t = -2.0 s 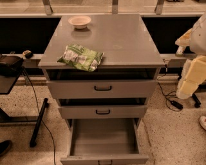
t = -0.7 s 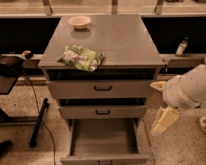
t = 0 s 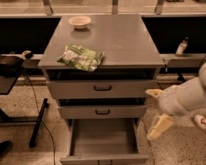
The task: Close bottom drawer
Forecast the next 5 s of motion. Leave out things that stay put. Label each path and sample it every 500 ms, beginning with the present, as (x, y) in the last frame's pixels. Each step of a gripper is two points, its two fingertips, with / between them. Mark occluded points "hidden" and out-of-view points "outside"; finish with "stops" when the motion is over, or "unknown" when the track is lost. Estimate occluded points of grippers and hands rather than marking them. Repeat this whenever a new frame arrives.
robot gripper: (146, 92)/(149, 138) (141, 107)/(141, 148) (139, 111)/(139, 150) (140, 109)/(141, 148) (142, 121)/(144, 157) (142, 130)/(146, 164) (141, 130)/(146, 164) (136, 143)/(142, 164) (134, 158)/(135, 164) (135, 161)/(135, 163) (135, 162)/(135, 164)

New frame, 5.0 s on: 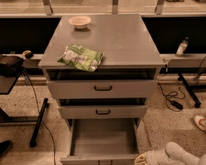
grey drawer with black handle: (105, 142) (105, 142) (105, 142) (105, 142) (105, 140) (104, 136) (104, 132) (104, 132) (104, 130) (104, 126) (104, 121)
robot gripper: (135, 162)/(135, 164) (135, 163)/(135, 164) (134, 163)/(134, 164) (132, 163)/(132, 164) (127, 161)/(127, 163) (122, 157)/(122, 159) (117, 152)/(117, 154) (115, 151)/(115, 152) (114, 146)/(114, 148) (113, 141)/(113, 143) (110, 133)/(110, 135)

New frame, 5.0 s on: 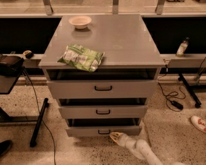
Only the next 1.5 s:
robot gripper: (110, 133)/(110, 135) (108, 131)/(107, 132) stops

